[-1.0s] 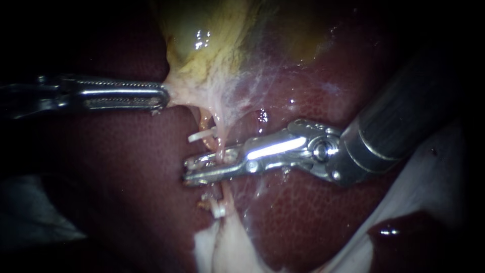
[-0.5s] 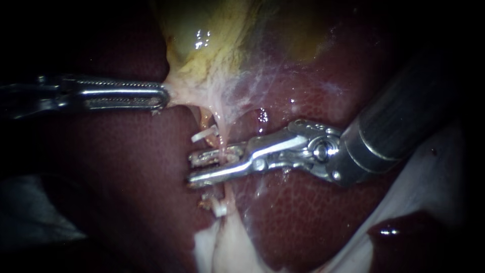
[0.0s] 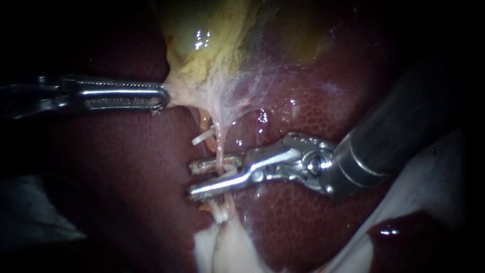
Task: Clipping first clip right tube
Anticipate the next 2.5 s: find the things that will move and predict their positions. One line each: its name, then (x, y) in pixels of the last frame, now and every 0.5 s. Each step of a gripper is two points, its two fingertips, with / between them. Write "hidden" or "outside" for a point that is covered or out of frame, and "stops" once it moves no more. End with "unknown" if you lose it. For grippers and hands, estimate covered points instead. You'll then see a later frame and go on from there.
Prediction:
white surgical clip: (218, 173) (217, 202) (214, 209) (213, 209) (211, 211) (208, 212)
right gripper: (190, 168)/(189, 194) (189, 196)/(191, 225) (186, 202)/(189, 230) (184, 202)/(187, 229) (183, 210)/(184, 227) (180, 215)/(183, 223)

